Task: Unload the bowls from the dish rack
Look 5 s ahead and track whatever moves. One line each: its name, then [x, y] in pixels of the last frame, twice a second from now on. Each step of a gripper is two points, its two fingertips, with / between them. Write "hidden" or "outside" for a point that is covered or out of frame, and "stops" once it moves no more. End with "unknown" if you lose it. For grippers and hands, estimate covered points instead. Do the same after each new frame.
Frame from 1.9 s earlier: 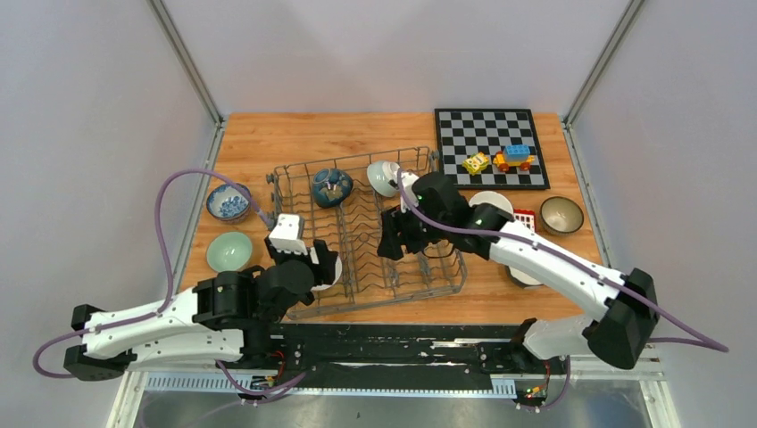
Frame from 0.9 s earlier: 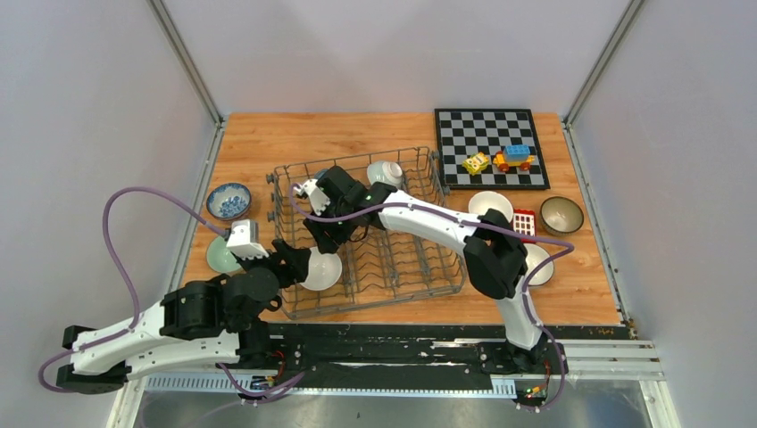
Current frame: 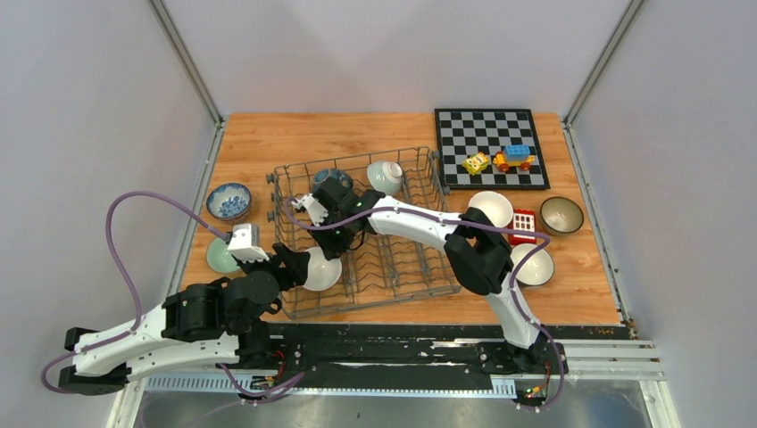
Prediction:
white bowl: [322, 268] [325, 264] [362, 202] [433, 220] [455, 227] [453, 233] [452, 234] [451, 241] [470, 222] [490, 202] [498, 194]
robot's left gripper: [283, 254]/[308, 251] [282, 253]/[307, 250] [269, 210]/[307, 203] [364, 193]/[405, 200] [400, 219]/[436, 228] [423, 225]/[443, 230] [430, 226]/[431, 227] [429, 233]/[429, 233] [427, 232]/[428, 232] [379, 209]/[417, 215] [334, 234]/[368, 238]
robot's right gripper: [327, 259]/[329, 256] [329, 258]/[329, 258] [373, 190]/[373, 190] [460, 220]/[460, 220] [484, 230]/[484, 230] [476, 237]/[476, 237] [476, 236]/[476, 236] [468, 233]/[480, 232] [469, 237]/[469, 237] [517, 208]/[517, 208] [519, 201]/[519, 201]

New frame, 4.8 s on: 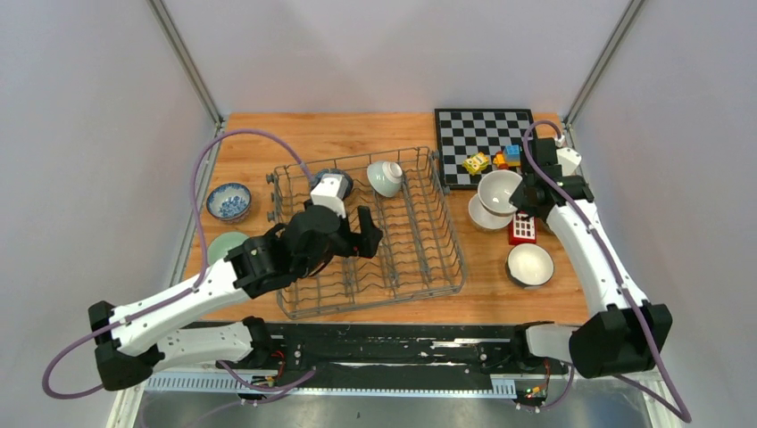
white bowl: [500, 192] [496, 197] [491, 203] stops
robot's left gripper: [346, 226]/[381, 231] [333, 240]/[367, 243] [335, 246]/[368, 248] [336, 247]/[369, 249] [337, 246]/[370, 249] [340, 248]/[373, 251] [338, 247]/[372, 250] [332, 213]/[367, 212] [362, 170]/[392, 167] [362, 167]/[386, 159] [360, 182]/[383, 171]
robot's right gripper: [524, 204]/[524, 204] [511, 213]/[511, 213] [508, 216]/[508, 216] [506, 215]/[510, 218] [504, 212]/[515, 219] [510, 217]/[512, 218] [504, 207]/[520, 216] [454, 184]/[480, 184] [441, 197]/[476, 193] [439, 204]/[471, 199] [438, 219]/[468, 215]

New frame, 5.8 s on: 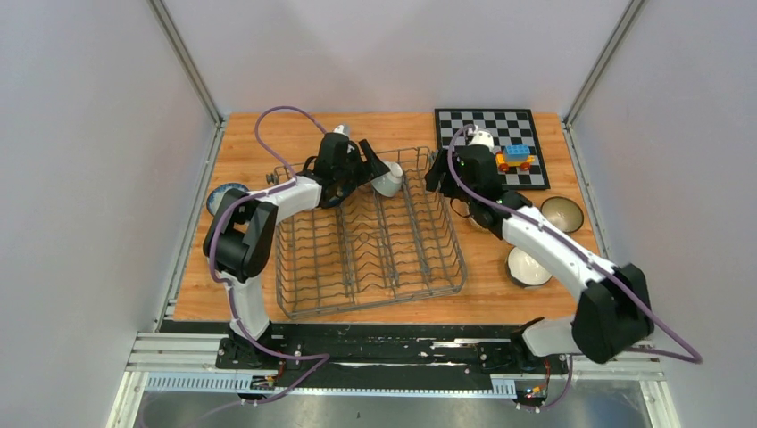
pale green bowl: [386, 177] [387, 176] [387, 174] [386, 175] [386, 175] [391, 155] [402, 179] [386, 257] [385, 289] [390, 304] [393, 307]
robot's left gripper: [371, 178]/[389, 169] [378, 176]/[389, 170] [385, 172]/[391, 169] [393, 168]/[395, 166] [395, 167]/[396, 166] [398, 150]/[399, 149] [411, 189]/[412, 191] [385, 299]/[384, 302] [374, 303]/[372, 305] [379, 318]/[378, 320] [383, 325]/[382, 327]
robot's right gripper: [427, 175]/[451, 179] [411, 158]/[423, 162] [401, 164]/[407, 167] [401, 165]/[406, 167] [400, 164]/[407, 166] [413, 135]/[433, 140] [463, 152]/[488, 153] [449, 220]/[471, 209] [418, 284]/[433, 268] [401, 273]/[412, 263] [402, 283]/[410, 274]

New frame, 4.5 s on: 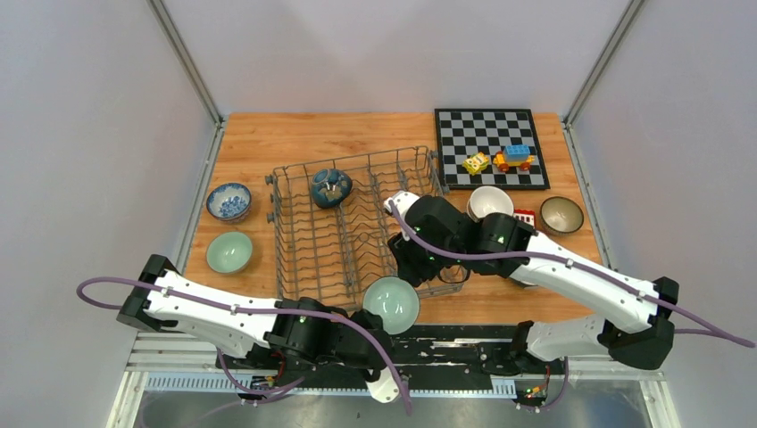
pale green bowl: [390, 305] [393, 307] [406, 289] [423, 266] [440, 246] [432, 248] [425, 249] [421, 251] [419, 251] [418, 251] [409, 245]
robot's left gripper: [380, 320]/[378, 322] [383, 325]/[382, 327] [385, 324]/[383, 327] [392, 291]/[383, 328] [331, 232]/[368, 253] [373, 224]/[411, 219] [382, 245]/[416, 243] [389, 245]/[398, 244] [390, 247]/[397, 247] stops
robot's right gripper: [400, 275]/[411, 264] [402, 284]/[410, 275] [406, 285]/[406, 285] [418, 269]/[418, 269] [471, 235]/[471, 235] [462, 244]/[462, 244] [446, 248]/[446, 248] [443, 249]/[443, 249] [440, 249]/[440, 249] [439, 250]/[439, 250] [422, 245]/[441, 246]

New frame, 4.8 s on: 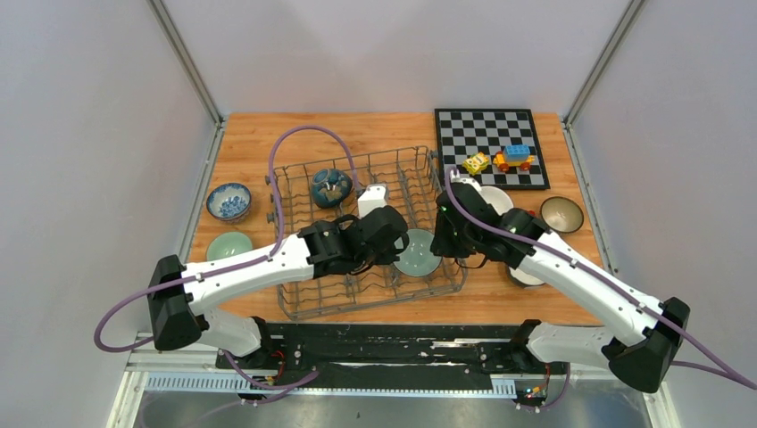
pale green bowl: [416, 252] [393, 231] [274, 197] [227, 231] [228, 239] [229, 244] stops
robot's left gripper: [394, 248]/[394, 248] [369, 228]/[369, 228] [251, 208]/[251, 208] [206, 243]/[206, 243] [213, 256]/[213, 256] [214, 258]/[214, 258] [217, 264]/[217, 263] [215, 269]/[220, 258] [208, 268]/[216, 249] [211, 270]/[217, 258] [219, 269]/[220, 266]
robot's right gripper: [432, 247]/[441, 248] [417, 237]/[452, 232] [440, 255]/[472, 246] [427, 270]/[454, 259] [422, 276]/[446, 263] [420, 277]/[444, 264] [419, 277]/[443, 263] [419, 278]/[443, 264] [419, 278]/[443, 263] [411, 268]/[436, 255] [410, 265]/[435, 252]

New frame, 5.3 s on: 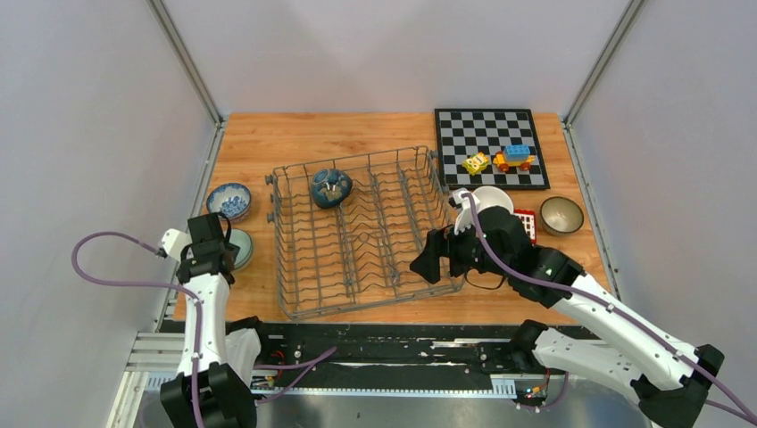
dark blue bowl: [331, 187] [331, 187] [331, 187] [331, 187] [330, 188] [330, 188] [324, 191] [315, 197] stops
robot's left gripper: [215, 278]/[225, 256] [223, 224]/[249, 198] [282, 179]/[311, 169] [280, 183]/[300, 174] [284, 181]/[300, 173] [285, 181]/[301, 173] [290, 186]/[305, 178] [291, 187]/[306, 180] [283, 181]/[298, 174] [278, 200]/[292, 192] [280, 206]/[293, 199]
robot's right gripper: [411, 265]/[436, 252] [423, 231]/[452, 216] [366, 192]/[390, 192] [343, 188]/[357, 199] [339, 171]/[354, 187] [337, 178]/[353, 194] [336, 182]/[348, 195] [328, 181]/[339, 193] [331, 182]/[347, 191] [321, 193]/[339, 201] [317, 196]/[335, 205]

